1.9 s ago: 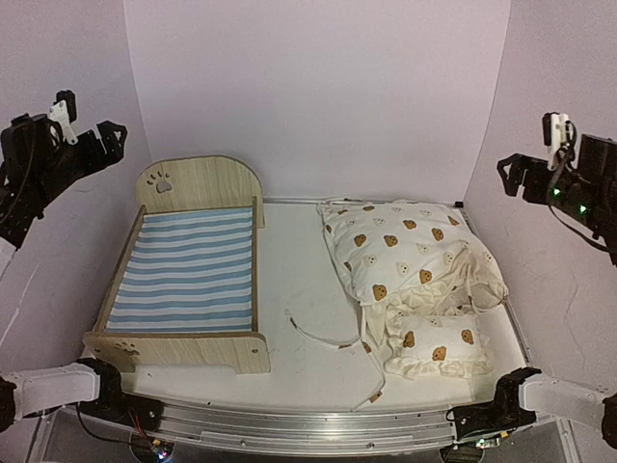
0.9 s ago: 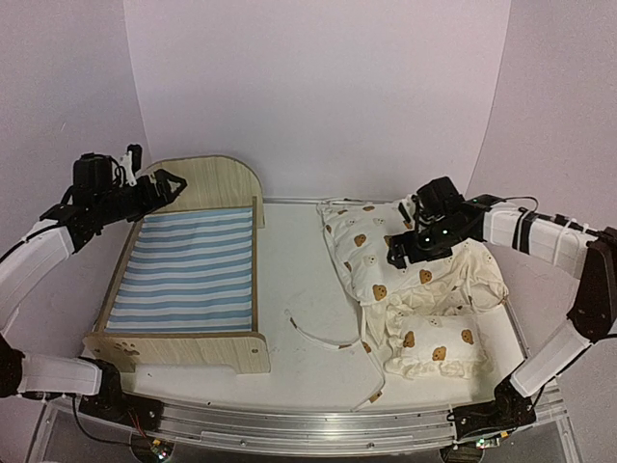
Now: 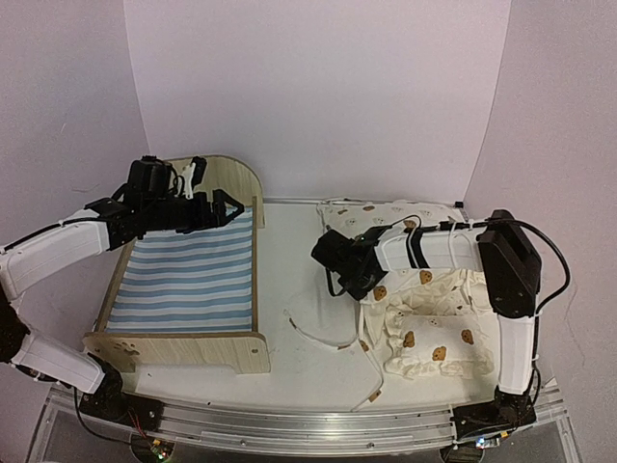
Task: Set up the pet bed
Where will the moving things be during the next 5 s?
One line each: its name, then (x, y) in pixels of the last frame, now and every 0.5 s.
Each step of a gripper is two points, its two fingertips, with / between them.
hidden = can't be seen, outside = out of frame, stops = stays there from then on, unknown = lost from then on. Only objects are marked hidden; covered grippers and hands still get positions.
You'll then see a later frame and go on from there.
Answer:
large bear-print cushion with ties: (405, 255) (385, 266) (359, 303) (359, 303) (360, 294) (337, 221) (260, 195) (176, 239) (213, 221) (246, 153) (229, 117)
small bear-print pillow: (439, 342) (439, 349) (440, 366) stops
robot's left gripper: (214, 216)/(242, 209) (225, 208)/(255, 203) (321, 222)/(356, 237) (361, 263)/(390, 285) (359, 289)/(376, 304) (367, 233)/(368, 235) (214, 65)/(217, 65) (180, 188)/(181, 189) (214, 187)/(216, 188) (214, 104)/(216, 105) (197, 31)/(201, 32)
robot's right gripper: (363, 282)/(376, 268) (352, 306)/(353, 305) (372, 320)/(398, 297) (437, 256)/(477, 251) (421, 266)/(461, 258) (423, 256)/(464, 249) (412, 234)/(455, 227) (387, 234)/(429, 222) (357, 256)/(398, 240) (328, 262)/(367, 246) (328, 259)/(368, 245)

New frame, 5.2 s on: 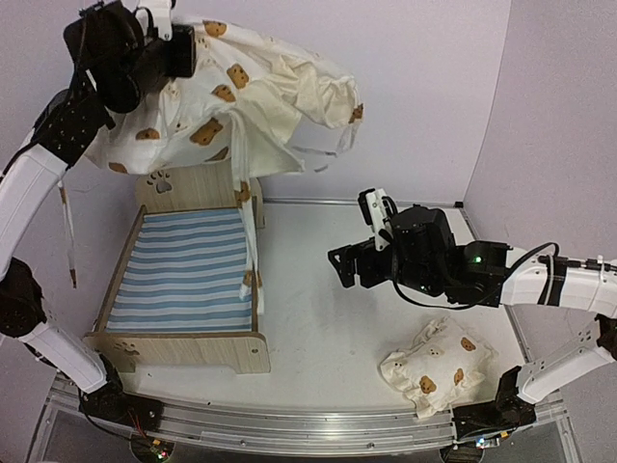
large bear-print cushion with ties: (222, 102) (198, 222) (179, 213) (166, 231) (166, 244) (183, 277) (184, 278) (184, 273) (185, 263) stops
robot's left gripper: (182, 35)/(185, 35) (171, 191)/(174, 191) (159, 159)/(162, 159) (140, 194)/(143, 193) (146, 220)/(148, 219) (141, 243)/(169, 224) (121, 237)/(157, 223) (148, 245)/(158, 241) (144, 205)/(146, 205) (116, 219)/(143, 214) (104, 206)/(140, 193)
robot's right gripper: (330, 255)/(370, 242) (327, 261)/(368, 247) (321, 263)/(361, 247) (261, 236)/(291, 239) (231, 220)/(244, 228) (233, 214)/(244, 219) (266, 210)/(294, 215) (241, 260)/(252, 263) (237, 233)/(238, 233) (243, 252)/(254, 253) (256, 300)/(273, 273)

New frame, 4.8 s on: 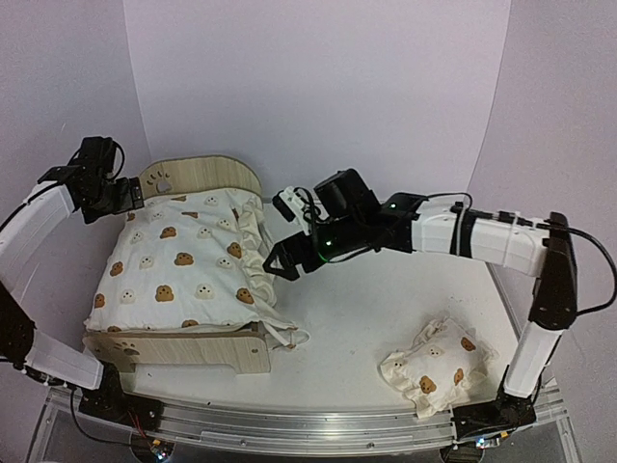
large bear-print cushion with ties: (186, 264) (186, 264) (189, 263) (261, 242) (284, 237) (284, 236) (283, 236) (285, 241) (284, 252) (267, 239) (267, 239)
wooden pet bed with striped base: (187, 269) (187, 269) (191, 268) (265, 248) (290, 242) (292, 241) (292, 241) (291, 243) (285, 253) (266, 239) (266, 239)
robot's left gripper: (102, 211)/(139, 200) (114, 208)/(149, 195) (119, 211)/(153, 197) (141, 219)/(172, 205) (210, 268)/(235, 259) (206, 224)/(235, 212) (185, 163)/(211, 157) (209, 164)/(221, 166) (192, 194)/(202, 195) (148, 196)/(179, 183) (292, 289)/(309, 299)
robot's right gripper: (264, 270)/(292, 255) (234, 341)/(238, 321) (247, 339)/(247, 334) (367, 292)/(366, 273) (390, 223)/(419, 218) (358, 251)/(390, 263) (368, 248)/(393, 277) (360, 246)/(387, 274) (372, 257)/(403, 278) (347, 232)/(381, 241) (373, 245)/(407, 242)

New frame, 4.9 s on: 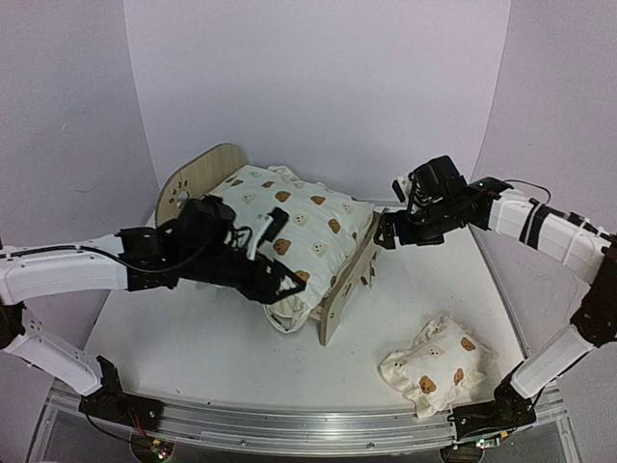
large bear-print cushion with ties: (267, 239) (267, 239) (267, 239) (268, 234) (269, 230) stops
robot's left gripper: (283, 274)/(302, 283) (304, 313)/(316, 319) (305, 305)/(312, 308) (301, 284)/(303, 285) (293, 264)/(295, 265) (291, 259)/(292, 259) (285, 250)/(287, 251) (280, 246)/(282, 246) (278, 243)/(279, 244) (283, 244)/(285, 244) (285, 245)/(287, 245)
robot's right gripper: (375, 240)/(409, 238) (366, 258)/(397, 255) (351, 275)/(376, 268) (322, 293)/(335, 284) (296, 294)/(300, 291) (288, 290)/(293, 287) (283, 287)/(291, 282) (284, 281)/(284, 280) (309, 261)/(309, 261) (328, 248)/(329, 248) (331, 253)/(332, 253)

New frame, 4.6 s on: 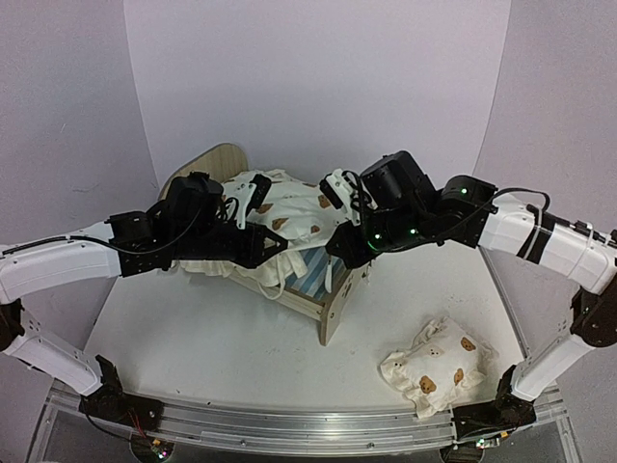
large bear-print cushion with ties: (267, 225) (269, 227) (271, 230) (274, 232) (274, 235) (273, 236) (265, 251) (255, 250) (254, 246) (252, 243) (252, 241)
wooden pet bed with striped base: (266, 239) (266, 239) (266, 239) (266, 239) (266, 239) (266, 239) (259, 248) (254, 247) (252, 245) stops
robot's left gripper: (283, 244)/(285, 244) (286, 245)/(287, 246) (288, 253)/(289, 253) (297, 258)/(299, 259) (304, 269)/(305, 270) (312, 272)/(313, 272) (280, 262)/(306, 272) (263, 313)/(277, 339) (306, 339)/(313, 350) (321, 319)/(329, 327) (328, 304)/(333, 310)
robot's right gripper: (329, 248)/(330, 248) (331, 258)/(332, 258) (320, 279)/(321, 278) (318, 292)/(338, 285) (334, 294)/(361, 299) (329, 292)/(344, 299) (350, 296)/(357, 299) (344, 292)/(350, 295) (341, 289)/(348, 292) (338, 285)/(345, 289) (339, 283)/(346, 287)

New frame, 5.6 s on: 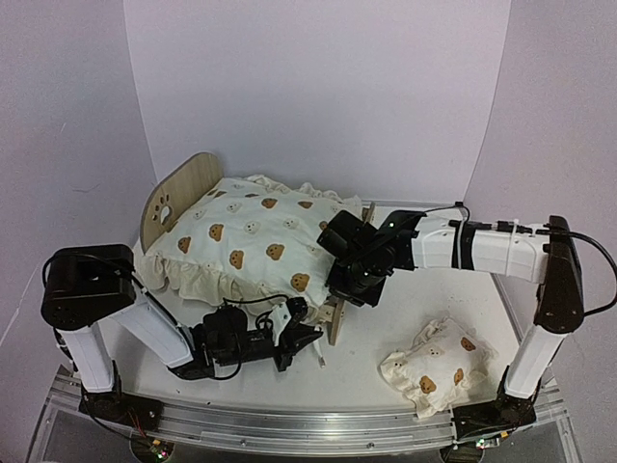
large bear-print cushion with ties: (253, 246) (237, 252) (237, 252) (241, 251) (257, 248) stops
wooden pet bed with striped base: (252, 245) (236, 252) (236, 252) (239, 251) (251, 249) stops
robot's left gripper: (321, 333)/(321, 334) (316, 353)/(317, 354) (313, 356)/(314, 357) (313, 354)/(313, 355) (323, 344)/(324, 345) (322, 351)/(323, 351) (319, 350)/(319, 350) (316, 339)/(317, 340) (309, 328)/(310, 329) (306, 327)/(307, 328) (305, 325)/(306, 326)
robot's right gripper: (338, 292)/(346, 295) (316, 286)/(345, 287) (330, 258)/(370, 255) (341, 234)/(364, 236) (362, 225)/(373, 229) (359, 234)/(397, 230) (352, 313)/(379, 300) (336, 344)/(351, 336) (316, 337)/(328, 334) (306, 325)/(323, 325) (315, 321)/(316, 321)

